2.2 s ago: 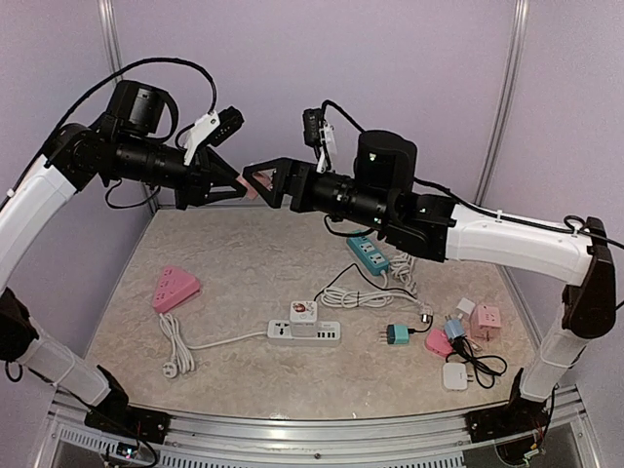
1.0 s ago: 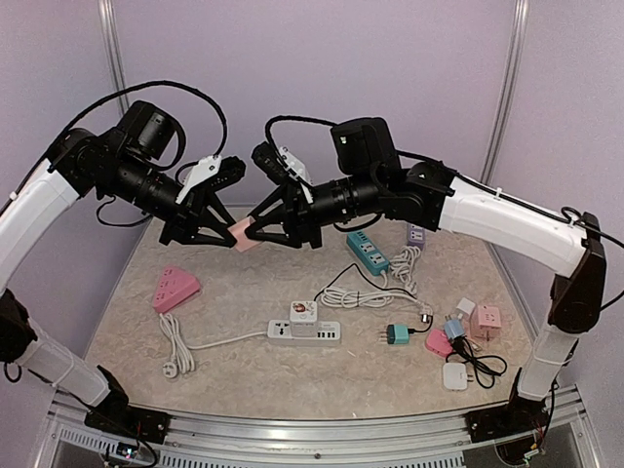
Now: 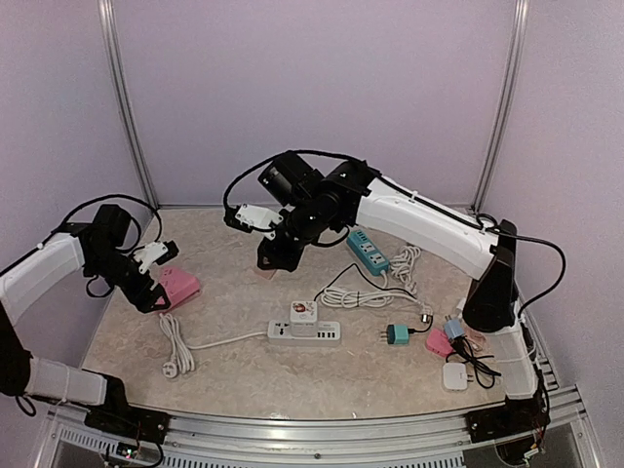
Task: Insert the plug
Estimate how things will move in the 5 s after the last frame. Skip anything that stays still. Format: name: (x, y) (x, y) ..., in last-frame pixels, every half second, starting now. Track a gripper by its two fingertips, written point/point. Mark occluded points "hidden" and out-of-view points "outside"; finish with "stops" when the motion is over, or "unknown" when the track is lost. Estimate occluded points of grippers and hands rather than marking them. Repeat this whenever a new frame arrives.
small pink plug adapter: (267, 269) (274, 301) (281, 311) (287, 324) (291, 324) (292, 325) (292, 326) (295, 330) (300, 330) stops
white power strip with cube adapter: (304, 329) (304, 329) (304, 329) (310, 332) (318, 332) (318, 333) (318, 335) (319, 338) (320, 340) stops
robot's left gripper: (152, 285)/(169, 306) (168, 314)/(178, 338) (194, 323)/(200, 349) (168, 302)/(179, 325) (171, 305)/(183, 327) (171, 305)/(183, 327) (171, 304)/(183, 326) (171, 304)/(183, 326) (170, 303)/(182, 325) (170, 303)/(183, 327) (178, 321)/(186, 350)
robot's right gripper: (261, 266)/(265, 258) (270, 303)/(273, 295) (275, 312)/(277, 303) (283, 324)/(285, 315) (288, 324)/(290, 314) (285, 327)/(287, 318) (289, 328)/(290, 319) (293, 335)/(295, 325) (290, 340)/(295, 323) (277, 349)/(289, 312) (306, 290)/(338, 267)

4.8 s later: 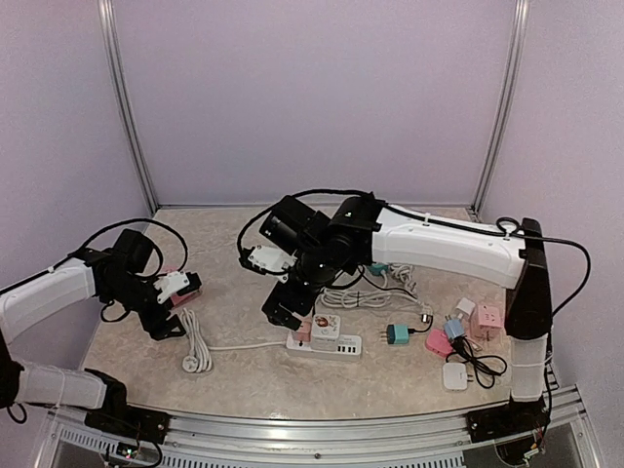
small pink plug adapter: (302, 331) (301, 331) (300, 331) (297, 309) (295, 296) (294, 295) (294, 295) (293, 284) hidden hidden hidden
white power strip with cube adapter: (324, 341) (324, 341) (324, 341) (315, 327) (310, 319) (309, 319) (309, 319) (304, 307) (284, 258) (286, 250) (286, 250)
pink triangular power strip: (175, 289) (175, 289) (175, 289) (171, 277) (170, 270) stops
robot's left gripper: (172, 307)/(184, 334) (183, 326)/(189, 357) (191, 325)/(195, 357) (215, 278)/(222, 305) (212, 209)/(223, 232) (205, 204)/(217, 225) (208, 221)/(218, 246) (208, 272)/(215, 293) (205, 219)/(215, 237) (195, 197)/(210, 220) (182, 195)/(202, 221)
robot's right gripper: (272, 321)/(295, 283) (346, 356)/(365, 347) (352, 363)/(368, 360) (343, 353)/(358, 350) (326, 329)/(342, 327) (321, 316)/(337, 312) (346, 344)/(356, 343) (319, 340)/(326, 340) (286, 285)/(293, 285) (283, 262)/(296, 261) (353, 214)/(381, 212)

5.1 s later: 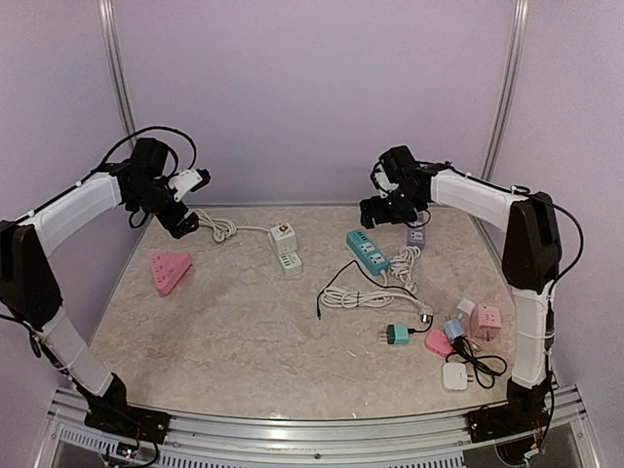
teal power strip: (368, 252) (369, 252) (378, 217) (394, 64) (291, 205) (276, 242) (273, 304) (271, 362) stops
teal charger with black cable: (397, 334) (397, 334) (397, 334) (404, 316) stops
robot's left gripper: (176, 202)/(197, 228) (162, 215)/(185, 240) (154, 213)/(178, 237) (146, 206)/(171, 230) (134, 205)/(160, 228) (133, 209)/(159, 232) (130, 211)/(156, 234) (131, 217)/(157, 239) (131, 217)/(157, 239) (132, 217)/(158, 240) (135, 225)/(161, 247)
robot's right gripper: (361, 223)/(392, 219) (362, 261)/(379, 256) (375, 224)/(389, 219) (386, 77)/(406, 70) (302, 220)/(311, 199) (292, 266)/(295, 244) (276, 305)/(274, 283) (283, 373)/(282, 354) (290, 376)/(294, 340) (280, 281)/(305, 251) (386, 268)/(412, 275)

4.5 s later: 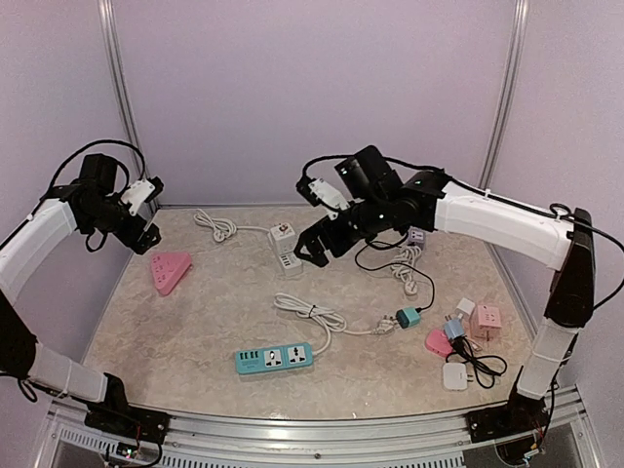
teal charger with black cable: (408, 318) (408, 318) (408, 318) (408, 319) (408, 320) (413, 323) (421, 326) (423, 325) (423, 319) (401, 327) (386, 333)
robot's left gripper: (133, 217)/(159, 240) (135, 225)/(161, 248) (138, 234)/(164, 256) (140, 236)/(165, 258) (140, 237)/(165, 258) (140, 237)/(165, 258) (141, 237)/(166, 258) (142, 239)/(167, 261) (142, 242)/(167, 263) (137, 241)/(162, 262) (137, 241)/(162, 262)
robot's right gripper: (298, 252)/(329, 231) (388, 268)/(412, 274) (409, 294)/(435, 296) (405, 307)/(428, 312) (393, 303)/(417, 301) (406, 329)/(428, 317) (399, 308)/(429, 308) (413, 321)/(439, 329) (409, 315)/(429, 319) (377, 329)/(392, 324) (365, 341)/(393, 330)

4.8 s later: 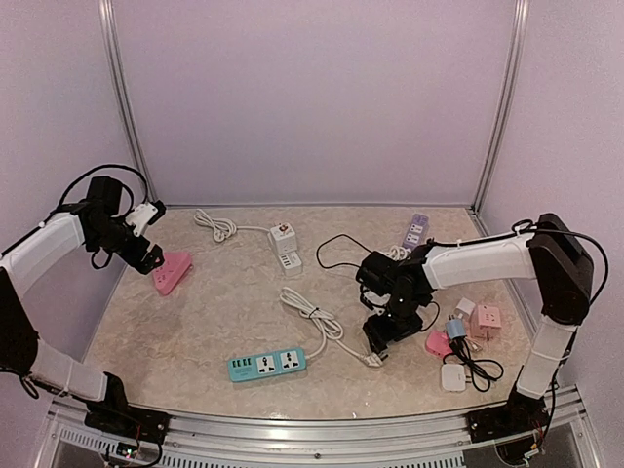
teal charger with black cable: (386, 332) (386, 333) (386, 334) (394, 336) (387, 243) (334, 188) (297, 177) (285, 178) (279, 179) (271, 182) (266, 183)
robot's left gripper: (137, 241)/(162, 262) (137, 241)/(162, 262) (137, 241)/(162, 262) (137, 243)/(162, 264) (134, 209)/(159, 227) (191, 149)/(207, 178) (265, 170)/(282, 196) (275, 175)/(291, 194) (273, 181)/(285, 193) (255, 180)/(269, 196) (258, 189)/(263, 196)
robot's right gripper: (373, 349)/(396, 338) (360, 326)/(390, 323) (373, 326)/(400, 336) (389, 330)/(401, 335) (378, 234)/(395, 239) (324, 166)/(339, 175) (290, 164)/(301, 177) (278, 165)/(288, 178) (274, 168)/(282, 181) (261, 174)/(265, 187) (261, 178)/(265, 192)

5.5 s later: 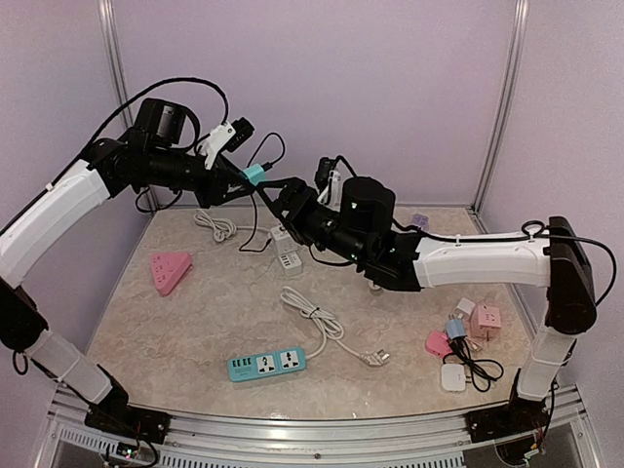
teal charger with black cable: (253, 175) (258, 186) (270, 201) (275, 201) (276, 207) (276, 213) (281, 273) (287, 335) (289, 352) stops
robot's left gripper: (248, 182)/(253, 189) (253, 189)/(256, 198) (266, 205)/(266, 214) (272, 208)/(272, 217) (273, 213)/(271, 222) (272, 211)/(268, 241) (184, 228)/(199, 257) (173, 287)/(188, 316) (174, 282)/(190, 311) stops
robot's right gripper: (259, 186)/(275, 207) (296, 196)/(316, 192) (285, 214)/(295, 193) (276, 212)/(279, 201) (277, 214)/(277, 207) (278, 217)/(280, 211) (300, 215)/(307, 208) (290, 348)/(291, 336) (290, 358)/(289, 347) (289, 364)/(288, 353) (293, 367)/(292, 357)

